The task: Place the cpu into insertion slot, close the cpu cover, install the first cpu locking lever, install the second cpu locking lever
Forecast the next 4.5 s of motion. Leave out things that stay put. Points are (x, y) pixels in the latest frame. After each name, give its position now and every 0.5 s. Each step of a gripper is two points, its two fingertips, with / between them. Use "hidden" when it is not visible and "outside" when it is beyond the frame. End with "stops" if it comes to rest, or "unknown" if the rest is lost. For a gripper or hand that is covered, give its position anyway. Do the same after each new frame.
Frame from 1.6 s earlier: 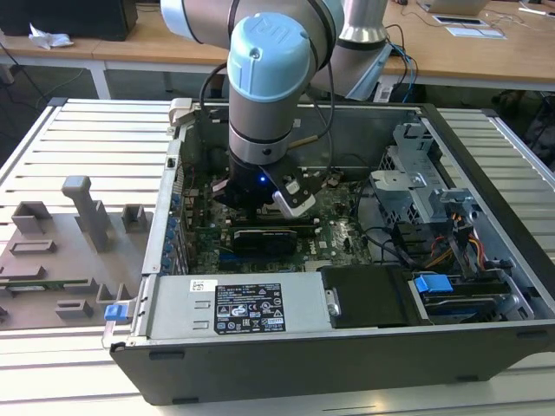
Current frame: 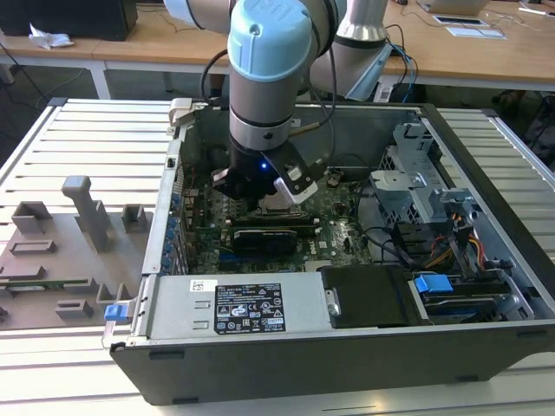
gripper: (253, 206)/(252, 206) (259, 203)/(259, 203) (273, 202)/(273, 202) (285, 202)/(285, 202) (288, 200)/(288, 200) (289, 202)/(289, 202) (289, 196)/(289, 196) (289, 191)/(289, 191) (285, 191)/(285, 191) (278, 191)/(278, 191)

